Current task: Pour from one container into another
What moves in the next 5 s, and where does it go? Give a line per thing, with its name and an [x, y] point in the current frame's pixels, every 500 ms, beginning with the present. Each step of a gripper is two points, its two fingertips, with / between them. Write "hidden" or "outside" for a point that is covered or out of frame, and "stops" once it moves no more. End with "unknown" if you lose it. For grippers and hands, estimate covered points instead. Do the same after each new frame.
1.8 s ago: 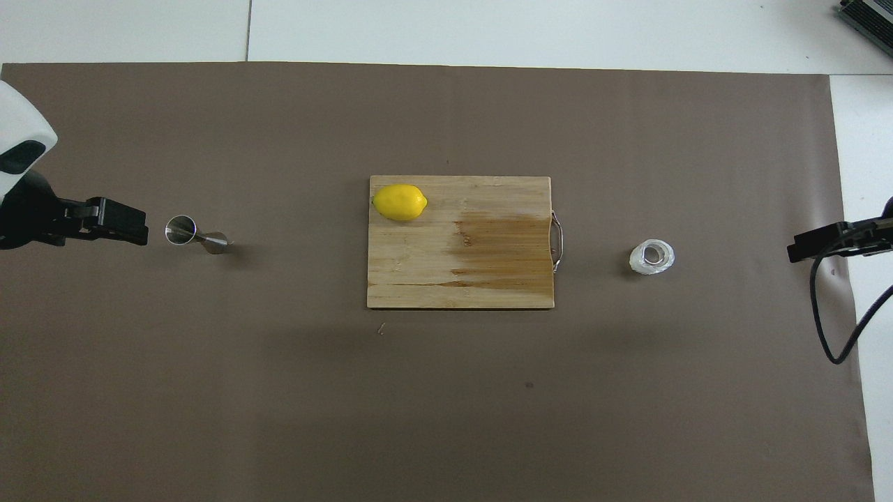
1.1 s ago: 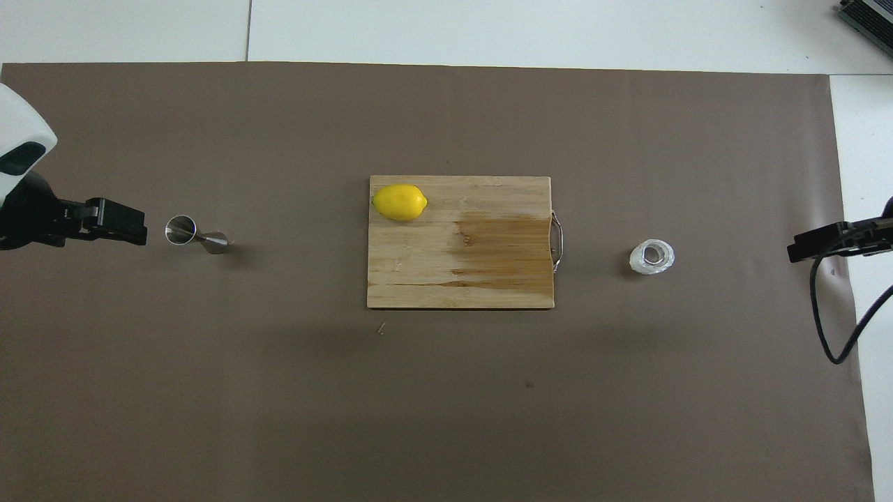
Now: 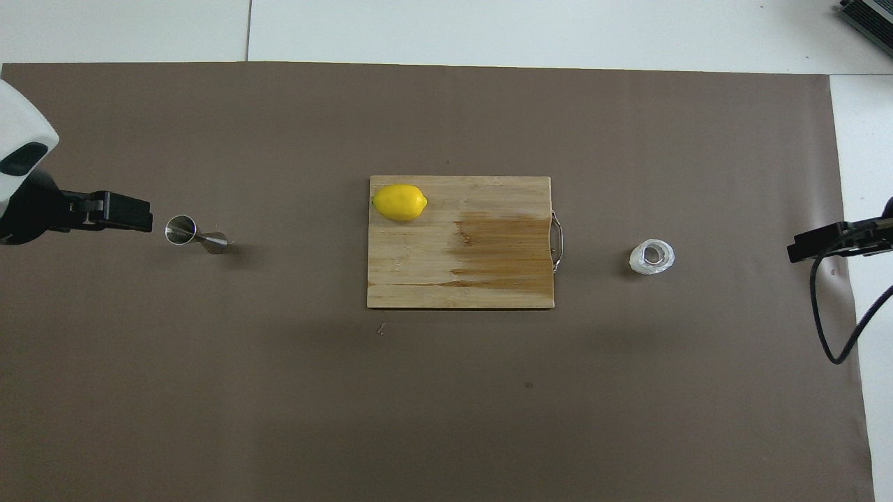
robot's left gripper: [143, 220]/[66, 221] [162, 239]/[101, 252] [181, 264]/[138, 297] [189, 240]/[160, 293] [172, 199]/[155, 256] [171, 193]/[158, 249] [178, 200]/[166, 253] [186, 205]/[174, 257] [189, 210]/[177, 262] stops

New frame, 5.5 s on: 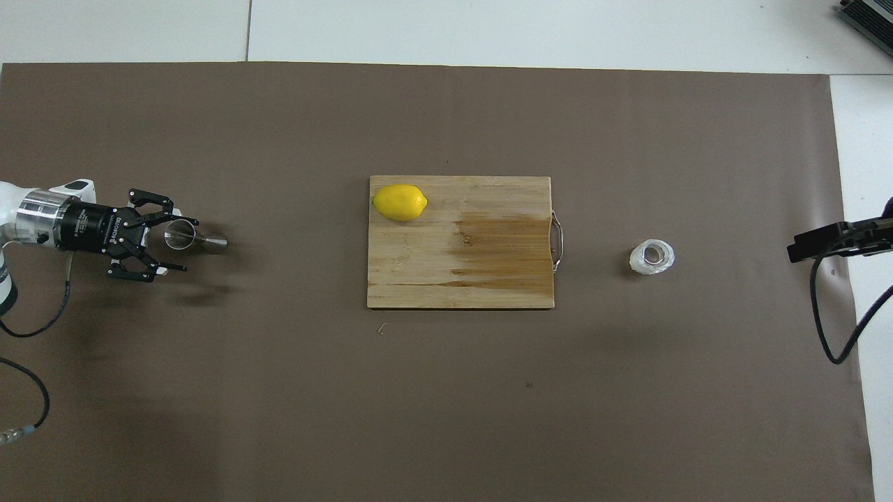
steel jigger: [194, 238] [194, 238] [194, 240] [194, 240] [194, 240] [193, 241] [193, 238] [212, 228] [280, 219] [369, 211] [438, 205]
robot's left gripper: [194, 224]/[183, 266] [194, 224]/[184, 266] [195, 227]/[186, 262] [195, 228]/[188, 258] [196, 228]/[189, 257] [196, 227]/[190, 252] [196, 226]/[190, 252] [214, 215]/[208, 242] [297, 198]/[290, 227] [375, 193]/[370, 222] [450, 186]/[451, 214]

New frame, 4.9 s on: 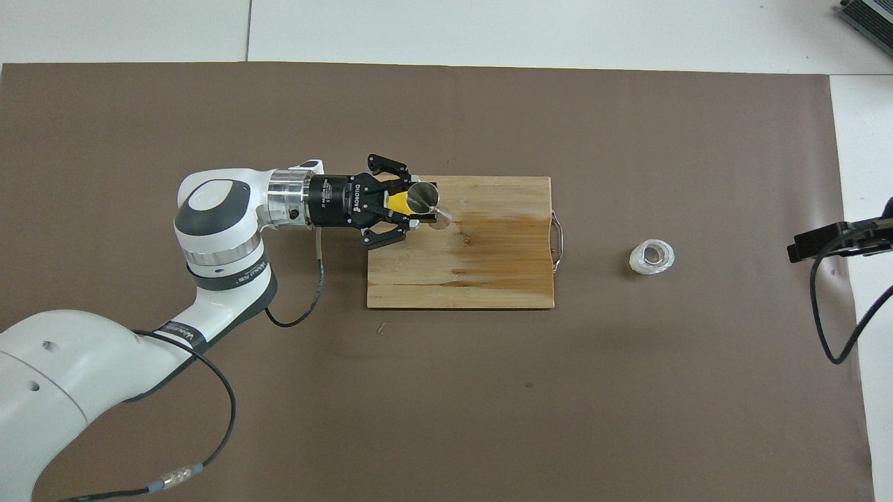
steel jigger: [428, 204] [472, 208] [462, 215] [474, 223] [480, 229] [480, 233] stops
robot's left gripper: [436, 185]/[435, 213] [476, 191]/[481, 216] [465, 200]/[473, 224] [479, 208]/[488, 232] [483, 213]/[492, 236] [475, 206]/[488, 241] [467, 199]/[485, 247] [470, 191]/[486, 242] [458, 172]/[469, 228] [425, 161]/[425, 220] [376, 152]/[360, 209]
robot's right gripper: [864, 247]/[795, 253] [864, 247]/[795, 253] [864, 247]/[795, 253] [864, 247]/[795, 253] [864, 247]/[795, 253] [864, 247]/[795, 253] [864, 247]/[795, 253] [864, 247]/[795, 253] [864, 248]/[795, 254] [886, 257]/[816, 260] [884, 224]/[827, 260]

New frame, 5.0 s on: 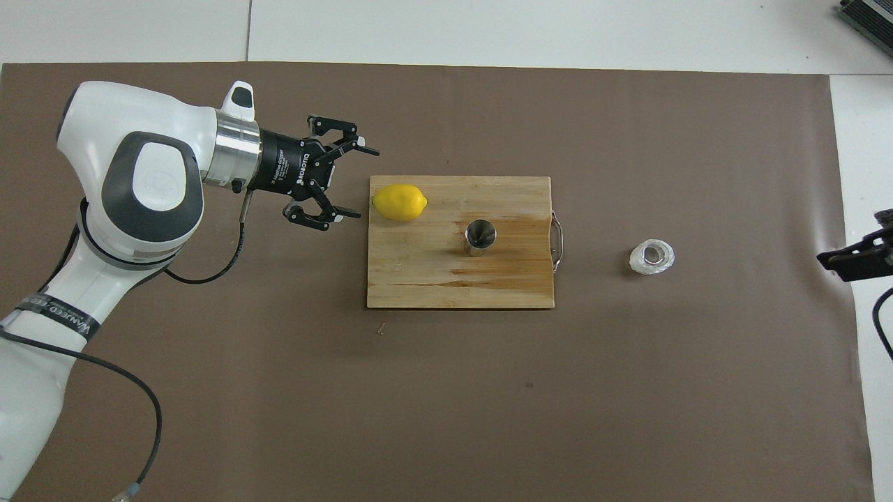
small clear glass: [652, 257] [652, 257] [652, 257] [652, 257] [652, 257] [652, 257] [652, 257] [650, 253] [648, 245] [614, 220] [560, 218]
robot's left gripper: [373, 152]/[357, 209] [336, 158]/[303, 205] [314, 169]/[266, 195] [272, 167]/[215, 177] [197, 178]/[129, 187] [162, 191]/[92, 193] [149, 213]/[78, 216] [118, 220]/[39, 221] [121, 215]/[42, 215] [125, 206]/[47, 206] [125, 201]/[47, 202]
robot's right gripper: [883, 221]/[827, 259] [828, 226]/[806, 277] [739, 214]/[733, 264] [690, 222]/[686, 271] [658, 234]/[658, 281] [638, 234]/[639, 281] [639, 233]/[639, 278] [636, 239]/[636, 268] [635, 234]/[634, 259] [603, 209]/[598, 236] [551, 209]/[544, 236]

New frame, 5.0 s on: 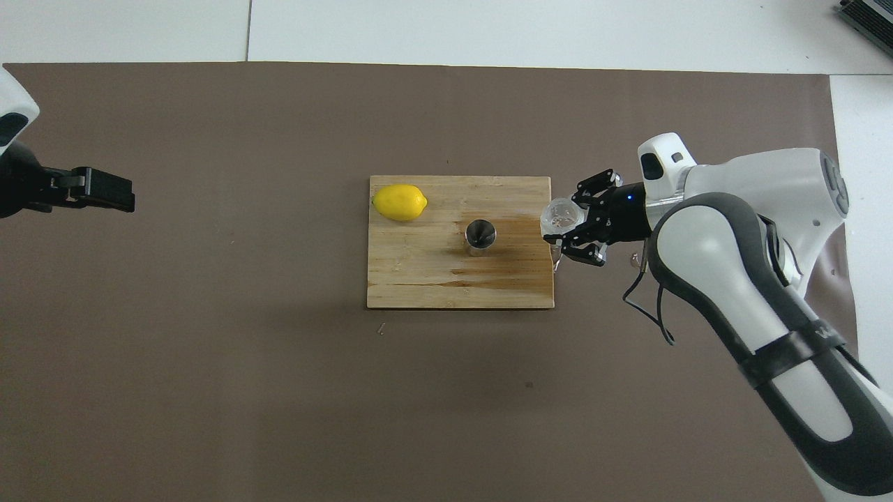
small clear glass: [562, 218] [534, 218] [521, 221] [518, 224] [511, 224] [511, 222] [507, 224] [498, 228] [499, 225] [500, 218] [501, 213]
robot's right gripper: [554, 210]/[548, 237] [534, 209]/[525, 236] [521, 212]/[512, 240] [528, 212]/[520, 240] [518, 209]/[510, 238] [521, 206]/[513, 235] [521, 206]/[514, 235] [510, 210]/[504, 240] [512, 207]/[506, 237] [510, 200]/[503, 230] [507, 196]/[500, 227]

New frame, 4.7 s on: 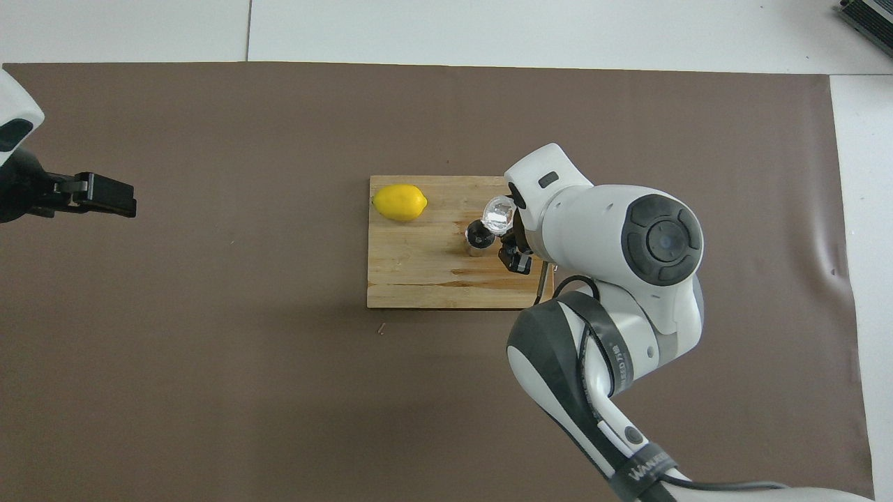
small clear glass: [500, 215] [503, 211] [546, 204] [620, 208] [653, 233] [649, 257] stops
robot's left gripper: [127, 206]/[49, 207] [128, 206]/[51, 207] [128, 206]/[50, 207] [127, 206]/[50, 207] [127, 206]/[49, 207] [115, 205]/[38, 209] [99, 208]/[18, 212] [103, 211]/[22, 216] [109, 212]/[29, 218] stops
robot's right gripper: [509, 198]/[502, 229] [514, 188]/[508, 219] [580, 183]/[576, 213] [640, 214]/[639, 243] [649, 233]/[648, 260] [634, 243]/[633, 268] [649, 227]/[645, 275] [674, 216]/[667, 267] [669, 225]/[654, 271] [684, 231]/[653, 270] [701, 259]/[650, 277]

